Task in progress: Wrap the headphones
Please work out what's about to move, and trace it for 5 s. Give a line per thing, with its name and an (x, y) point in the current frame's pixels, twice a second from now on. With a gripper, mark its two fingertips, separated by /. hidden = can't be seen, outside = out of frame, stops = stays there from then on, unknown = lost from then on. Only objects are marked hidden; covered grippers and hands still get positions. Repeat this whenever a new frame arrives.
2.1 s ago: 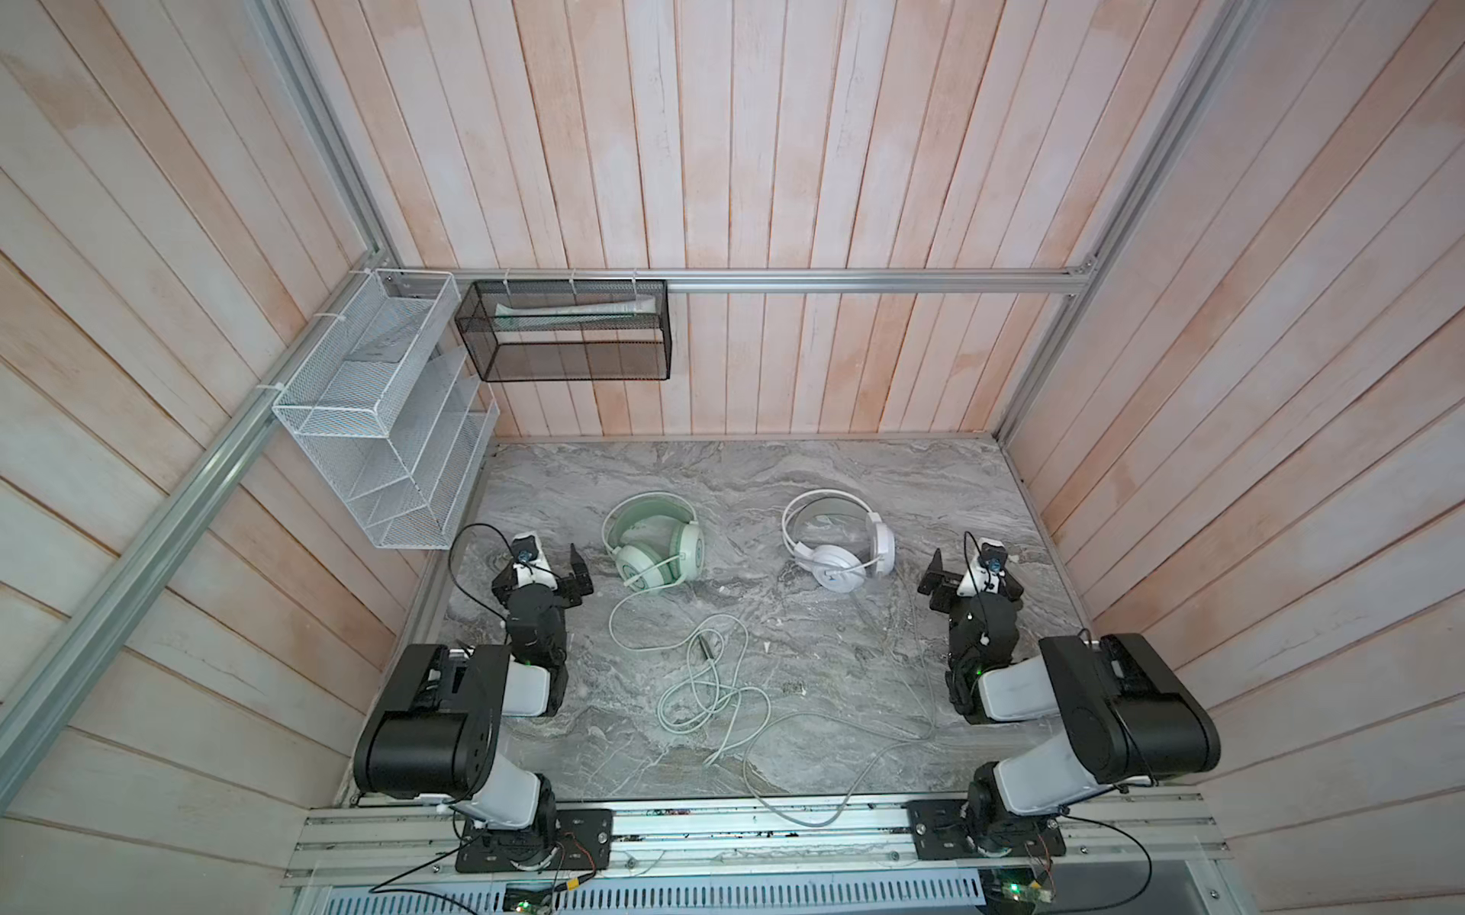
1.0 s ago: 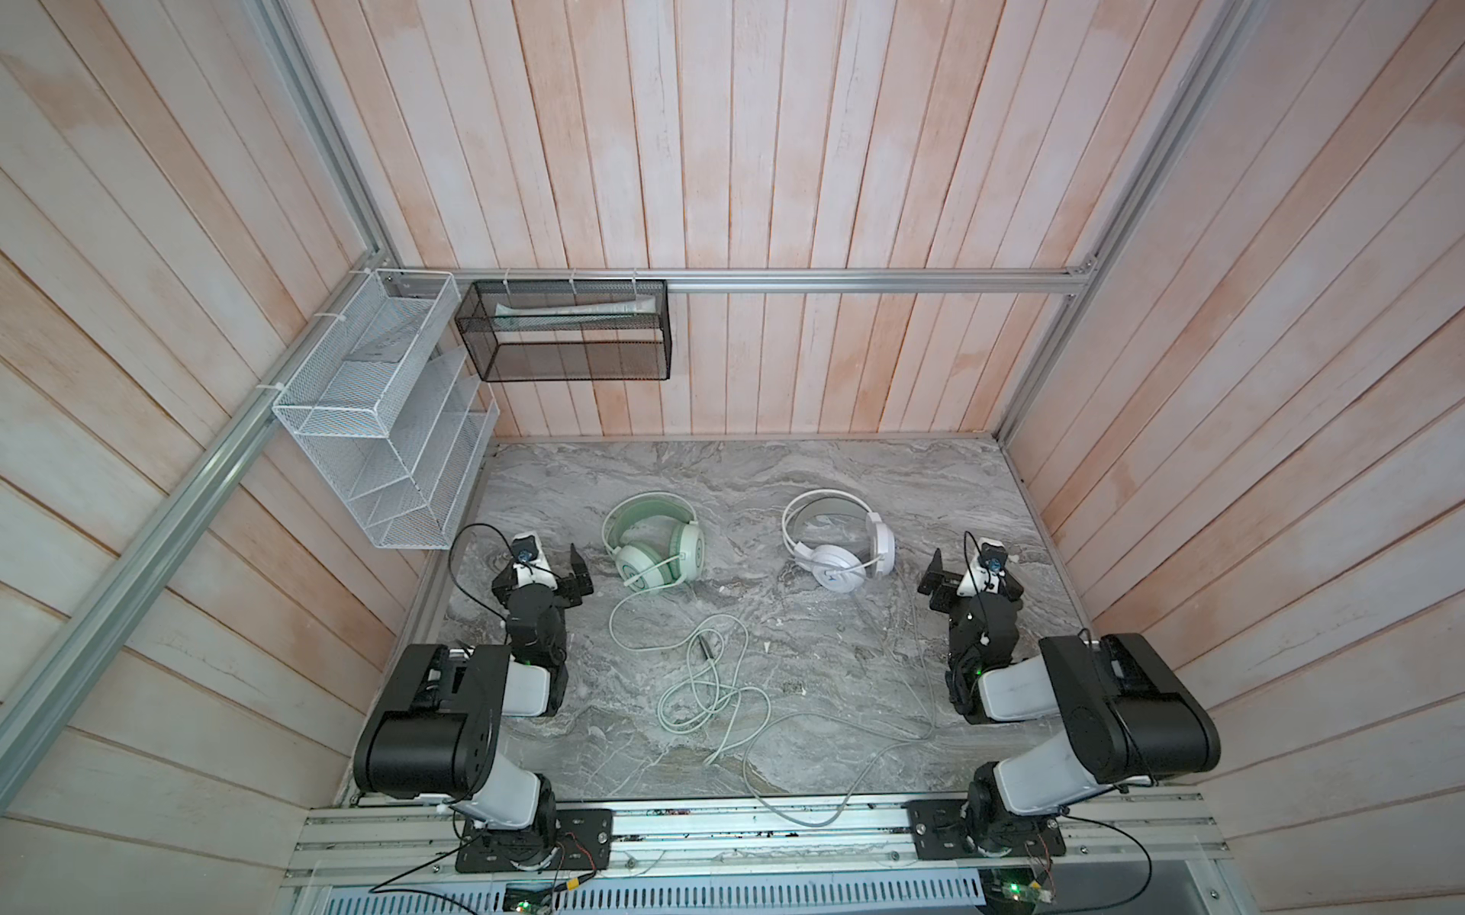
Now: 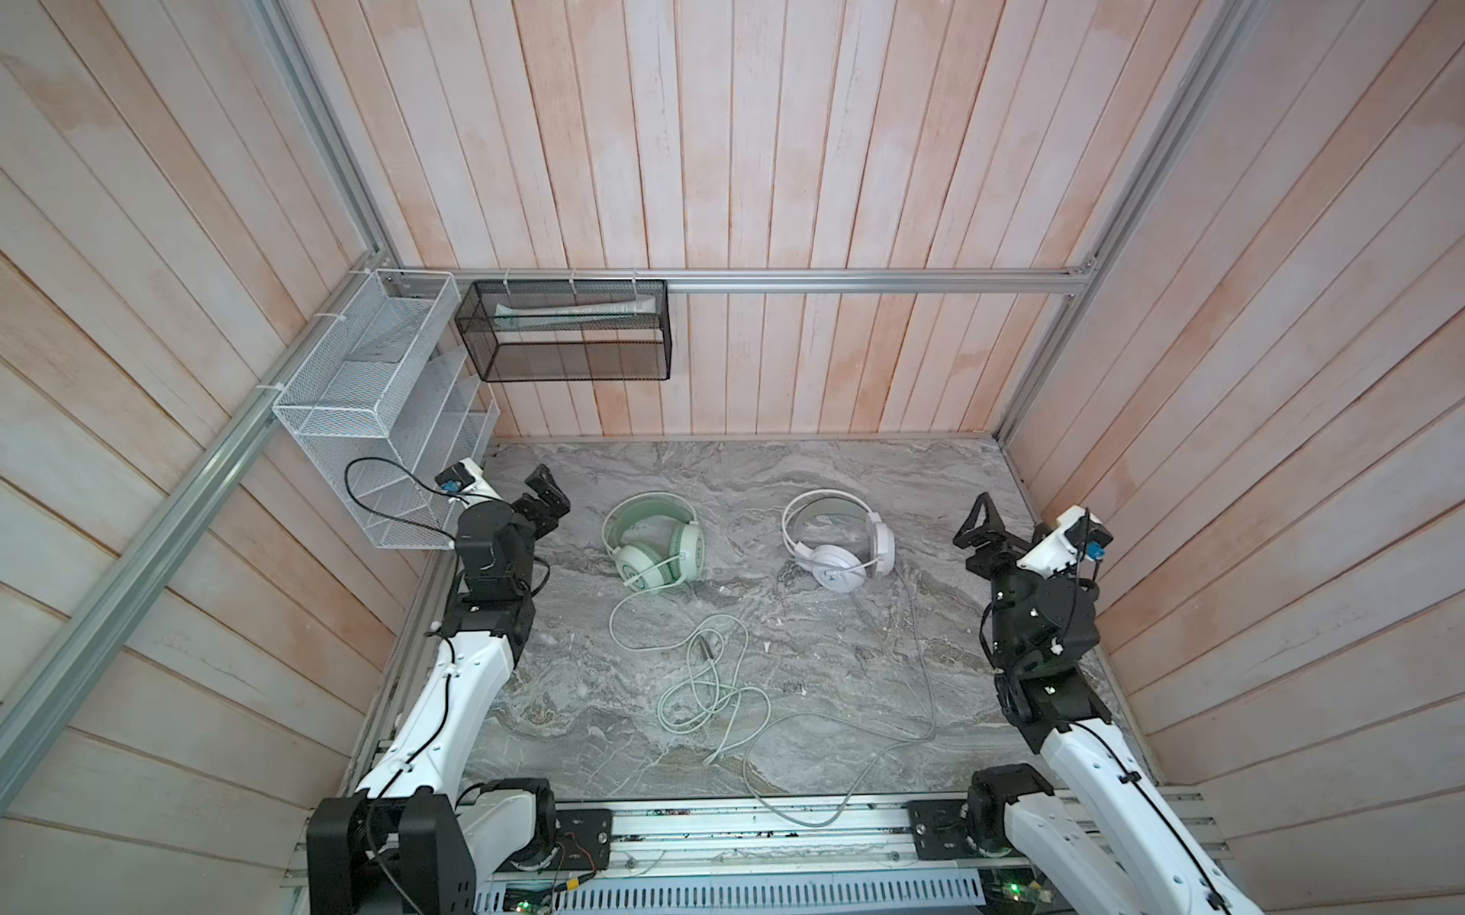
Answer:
green wired headphones: (657, 547) (657, 547) (657, 547) (657, 547) (659, 549) (669, 562) (683, 602) stops
left gripper: (501, 476)/(542, 462) (577, 500)/(596, 485) (627, 531)/(639, 508) (616, 541)/(633, 520) (618, 540)/(630, 529) (621, 557)/(630, 546) (629, 607)/(633, 591) (632, 624)/(638, 602) (626, 609)/(642, 590) (619, 612)/(640, 599) (618, 608)/(633, 600)
right gripper: (984, 492)/(1023, 528) (914, 521)/(934, 560) (888, 558)/(907, 604) (885, 577)/(907, 627) (883, 584)/(909, 634) (866, 593)/(895, 642) (820, 616)/(854, 659) (769, 642)/(802, 680) (742, 652)/(771, 689) stops

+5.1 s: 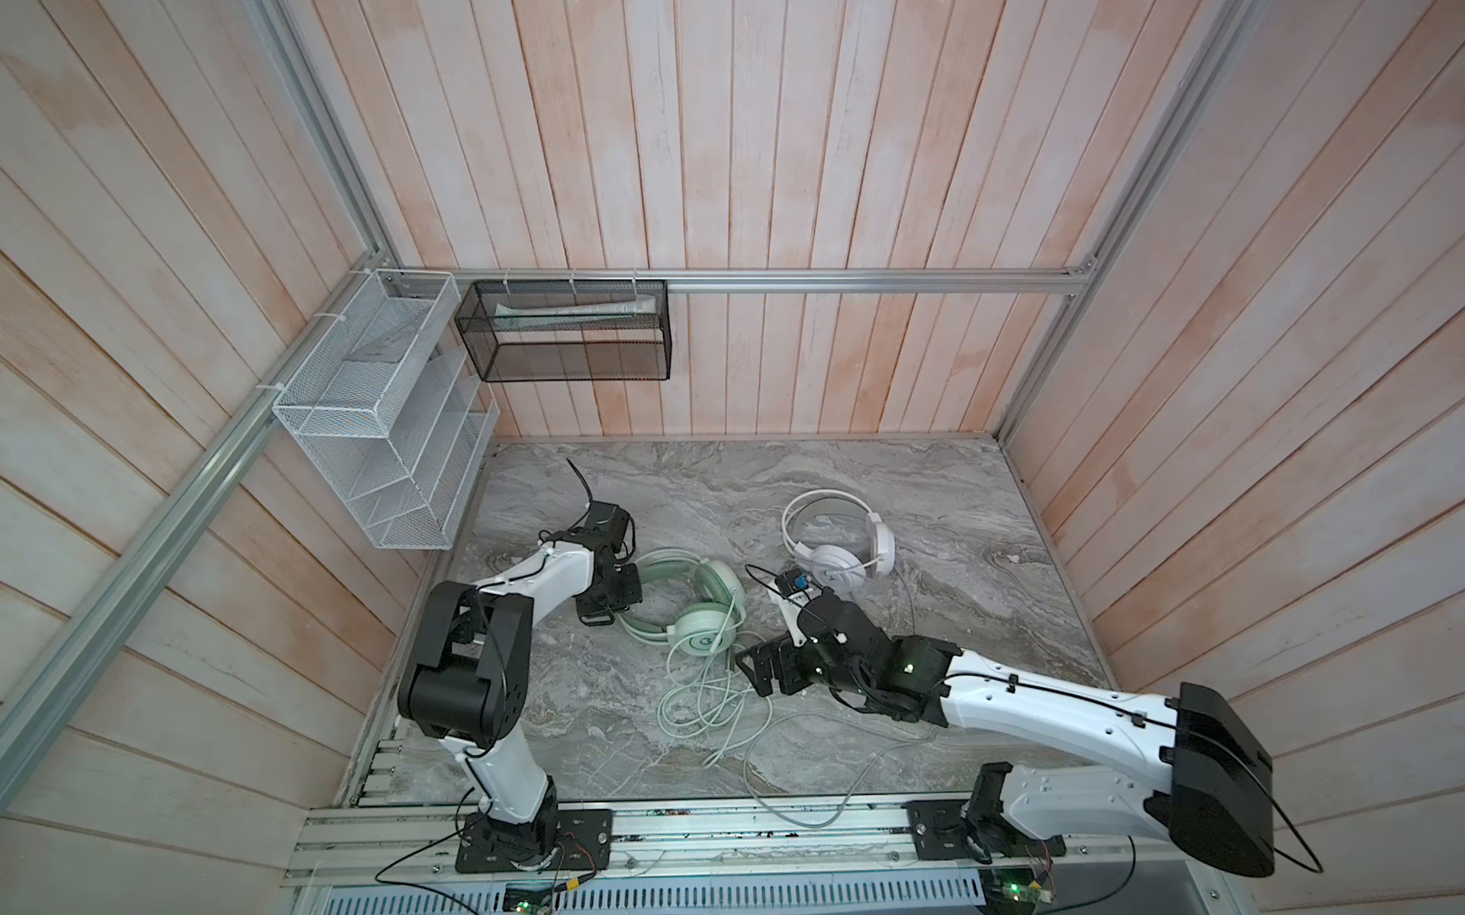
green wired headphones: (687, 608) (675, 519) (673, 471) (673, 476) (671, 478) (665, 491) (662, 511) (656, 543) (652, 575) (664, 606) (683, 623)
left gripper: (618, 606)/(632, 599) (600, 531)/(602, 517) (577, 496)/(575, 478) (575, 501)/(570, 483) (572, 503)/(568, 485) (572, 518)/(568, 501) (576, 537)/(571, 521) (580, 562)/(576, 547) (578, 587)/(576, 573) (584, 612)/(584, 595) (601, 618)/(603, 588)
right gripper: (735, 657)/(762, 695) (753, 645)/(794, 604) (751, 657)/(783, 599) (732, 650)/(758, 608) (730, 624)/(744, 606) (726, 632)/(735, 623) (713, 639)/(720, 635) (695, 639)/(701, 635) (712, 613)/(719, 609) (748, 569)/(755, 565) (728, 540)/(735, 537)

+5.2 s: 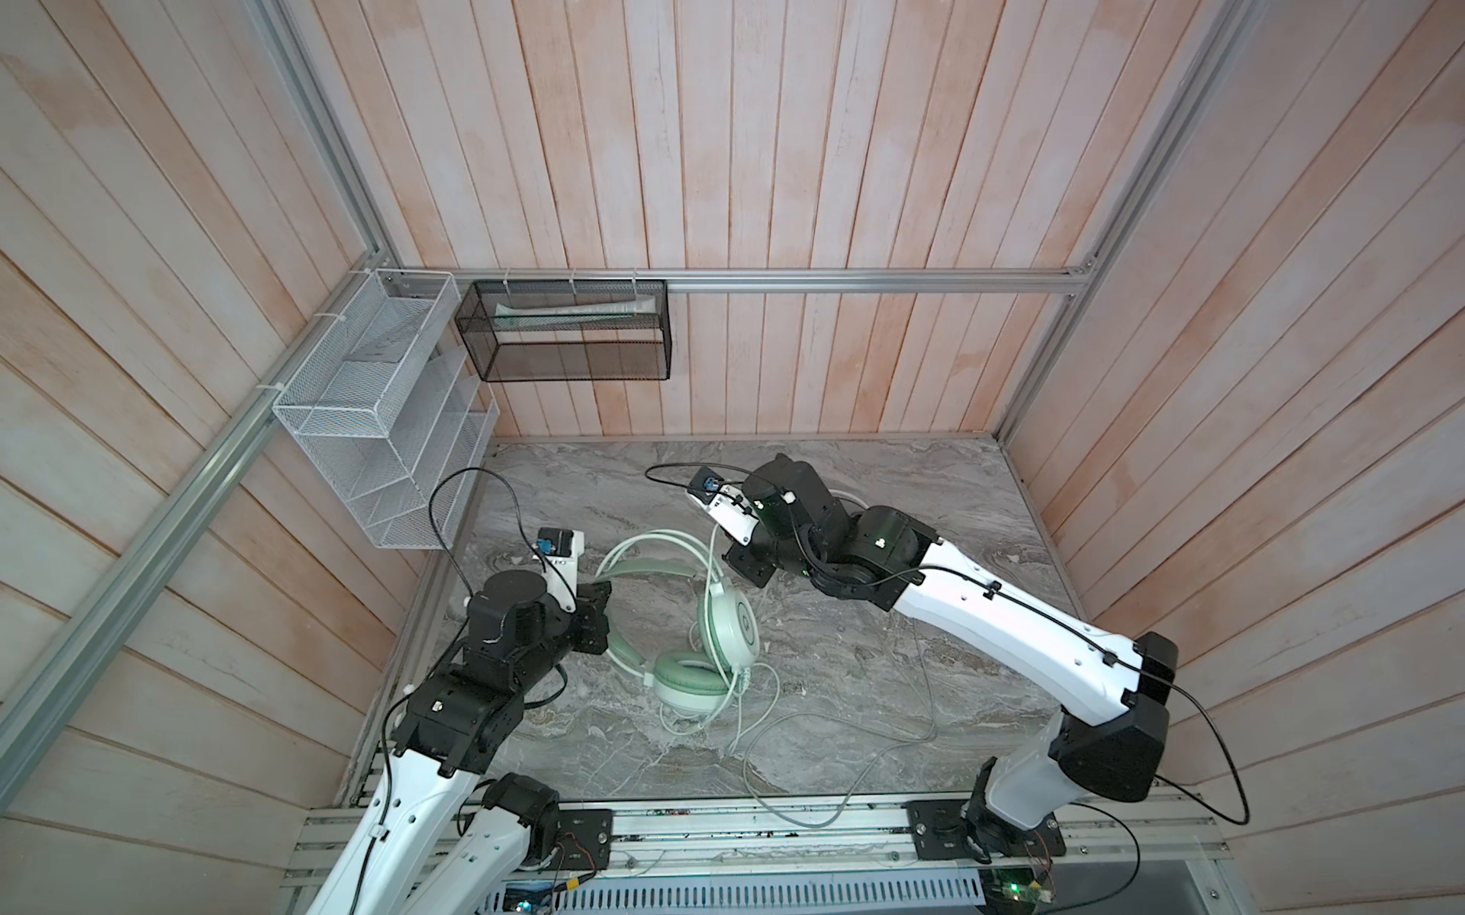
green wired headphones: (689, 629) (702, 627) (711, 612) (708, 564) (695, 515) (681, 464) (659, 413) (643, 389) (648, 402) (652, 418) (648, 483)
left gripper: (607, 620)/(609, 586) (615, 616)/(622, 583) (622, 605)/(631, 575) (610, 570)/(623, 542) (597, 533)/(613, 509) (579, 489)/(597, 470) (549, 443)/(568, 425) (529, 428)/(549, 410) (537, 443)/(556, 425) (546, 457)/(561, 441) (562, 515)/(566, 499)
right gripper: (721, 531)/(728, 528) (730, 541)/(736, 537) (747, 553)/(754, 548) (770, 594)/(779, 583) (737, 617)/(757, 595) (713, 629)/(735, 605) (735, 629)/(745, 620) (755, 628)/(767, 618) (691, 597)/(717, 570) (681, 602)/(688, 598) (672, 644)/(679, 640)

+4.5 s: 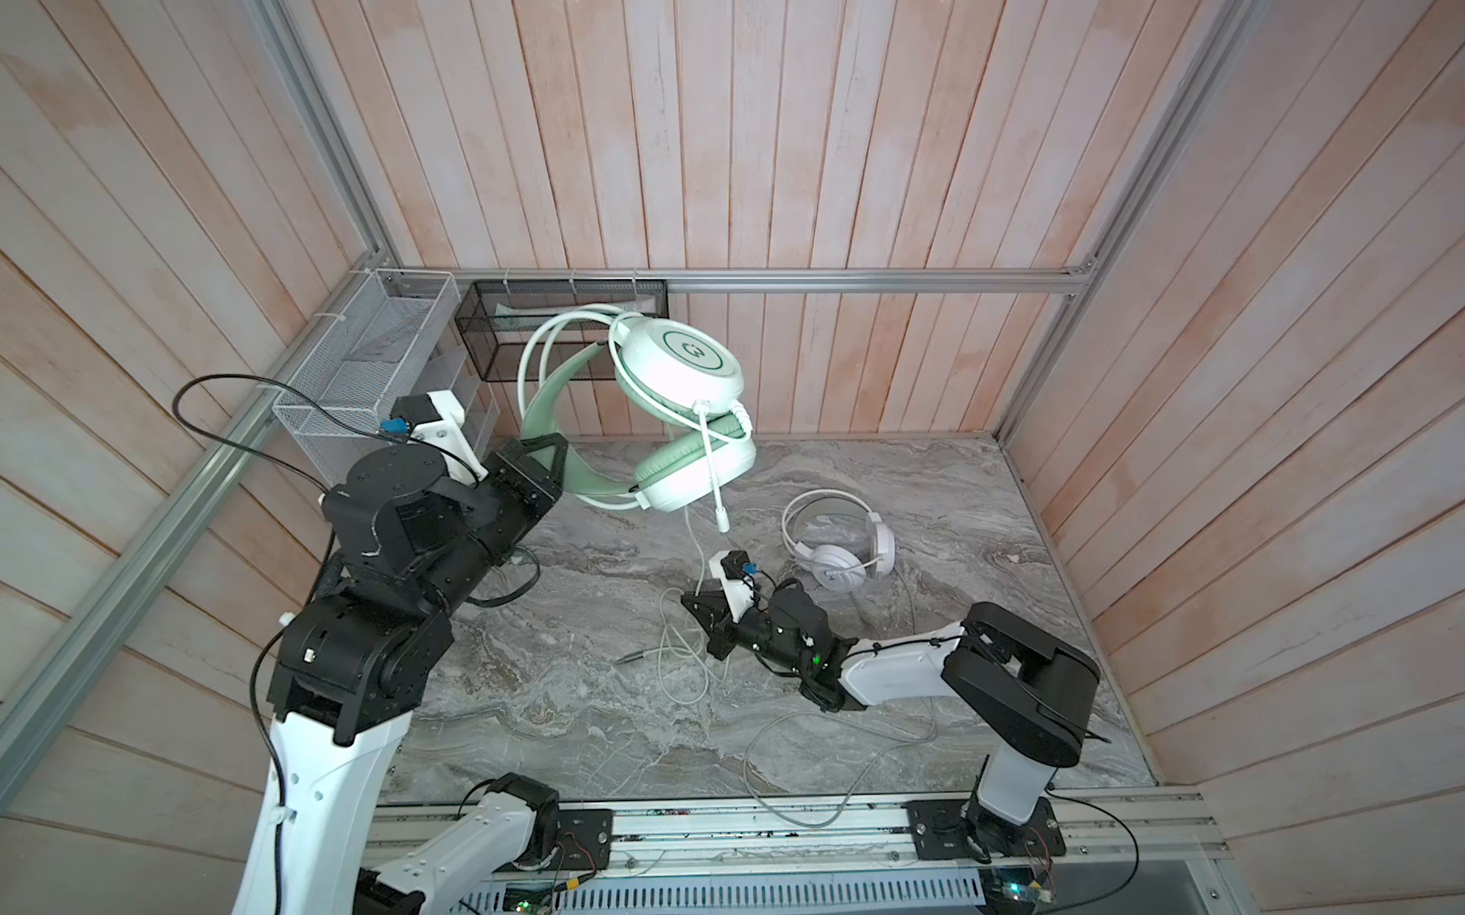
green wired headphones: (652, 414) (648, 479) (647, 544) (625, 536) (596, 502) (604, 522) (641, 590) (665, 635) (674, 642) (677, 643) (685, 632)
left gripper: (545, 453)/(561, 437) (561, 511)/(566, 495) (574, 571)/(572, 555) (554, 574)/(551, 558) (531, 553)/(526, 537) (545, 563)/(541, 547) (579, 607)/(577, 589) (598, 638)/(597, 610) (600, 644)/(595, 606) (598, 643)/(595, 606) (597, 632)/(600, 595)
right gripper: (682, 599)/(689, 595) (673, 642)/(680, 637) (683, 655)/(690, 651) (699, 662)/(705, 657) (677, 716)/(684, 711) (644, 763)/(651, 759) (673, 689)/(680, 684) (719, 578)/(726, 574) (747, 530)/(754, 525) (753, 538)/(759, 534) (752, 543)/(758, 538)

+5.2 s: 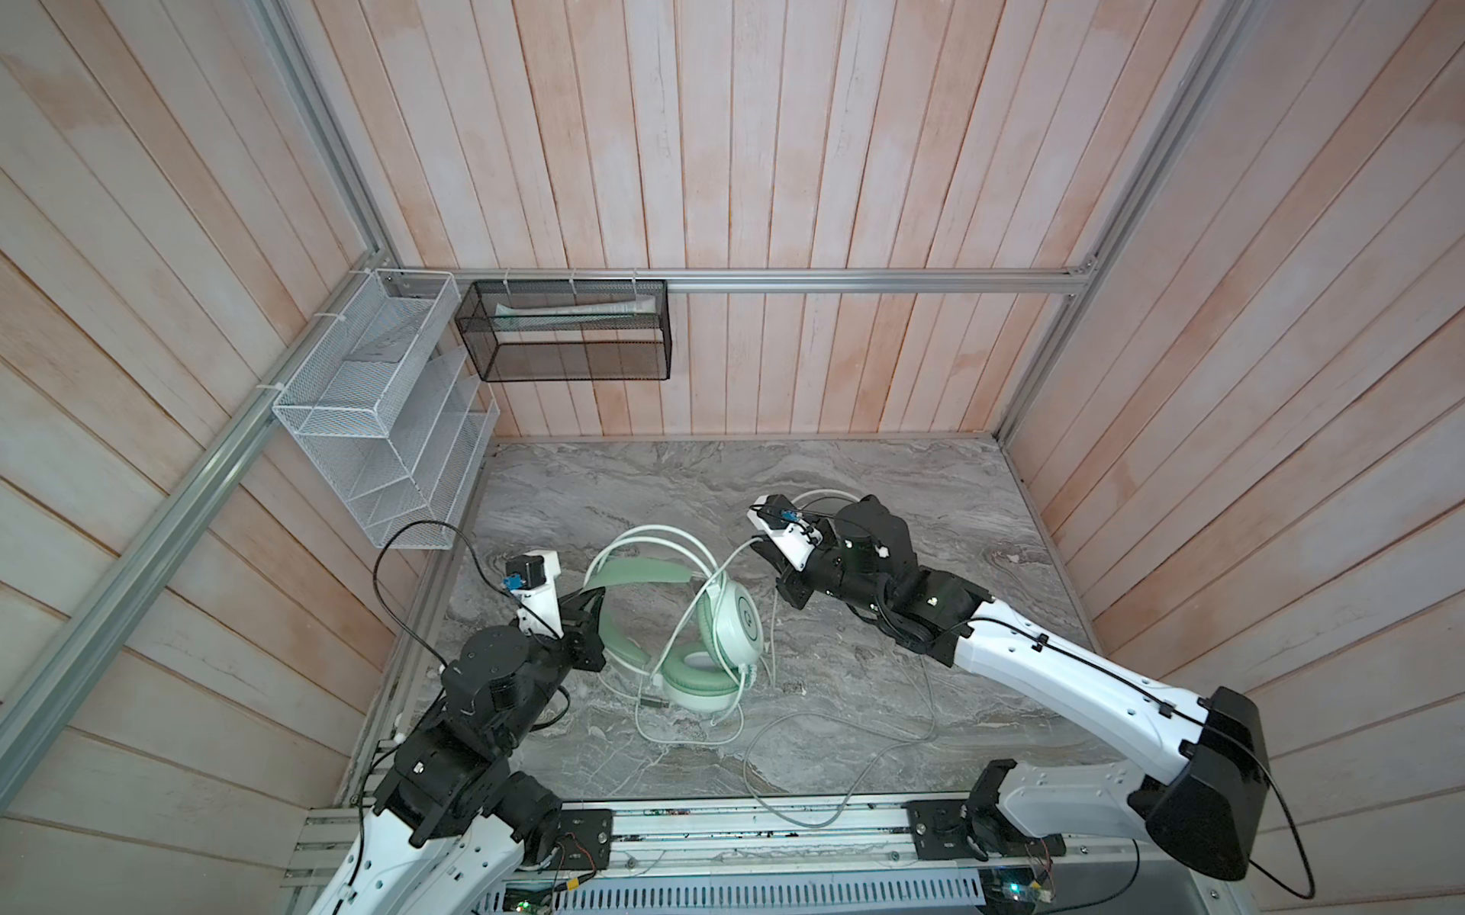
green wired headphones: (689, 627) (695, 606) (691, 571) (688, 538) (684, 516) (673, 498) (667, 493) (650, 475) (633, 448) (620, 454) (641, 503)
left gripper: (597, 627)/(602, 590) (599, 603)/(607, 570) (588, 570)/(600, 542) (586, 552)/(600, 527) (586, 544)/(601, 521) (579, 535)/(593, 515) (574, 532)/(590, 512) (566, 523)/(576, 505) (569, 511)/(563, 495) (565, 498)/(559, 484) (586, 533)/(580, 520)
right gripper: (751, 544)/(758, 540) (751, 552)/(758, 543) (765, 583)/(776, 555) (754, 627)/(772, 594) (733, 652)/(756, 625) (700, 680)/(725, 660) (692, 690)/(714, 673) (669, 716)/(676, 711) (647, 767)/(654, 762) (637, 805)/(644, 801) (666, 770)/(672, 765)

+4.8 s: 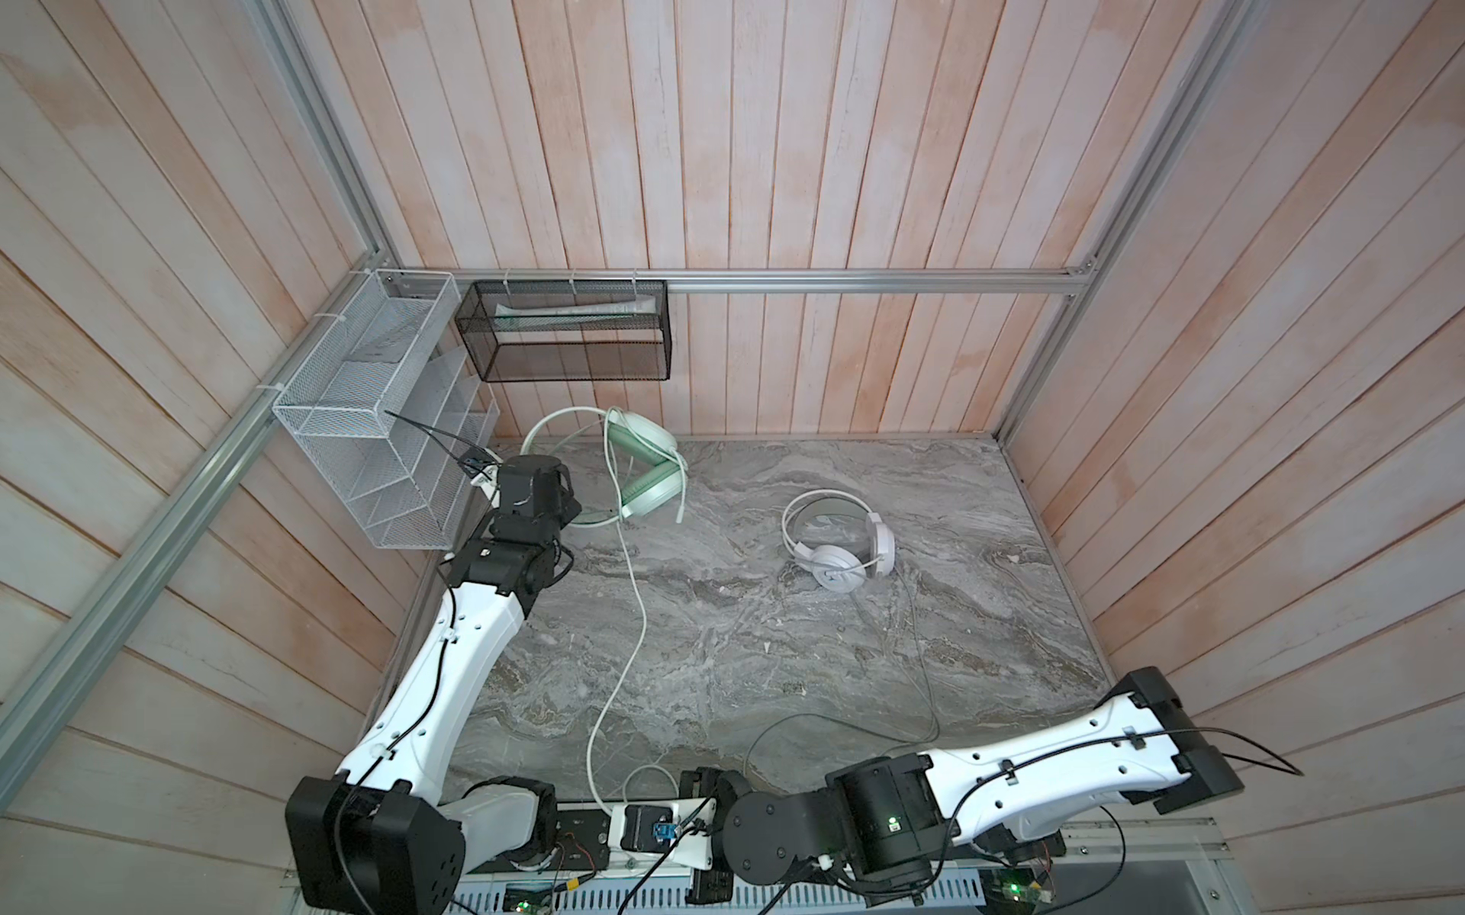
green wired headphones: (623, 469) (662, 542) (663, 591) (659, 624) (652, 634) (650, 620) (657, 607) (665, 578) (674, 555) (674, 525) (662, 482)
left gripper: (570, 506)/(563, 492) (604, 565)/(600, 551) (604, 604)/(603, 584) (597, 636)/(595, 611) (584, 647)/(575, 608) (572, 634)/(565, 591) (563, 615)/(561, 573) (550, 581)/(559, 544) (559, 560)/(573, 531) (568, 538)/(584, 516) (565, 511)/(581, 491)
right gripper: (643, 814)/(650, 810) (691, 718)/(698, 714) (748, 586)/(754, 581) (781, 478)/(787, 474) (803, 425)/(810, 421) (842, 414)/(848, 409) (831, 432)/(838, 427) (797, 463)/(804, 458) (766, 515)/(773, 505) (737, 568)/(748, 551) (724, 612)/(743, 591)

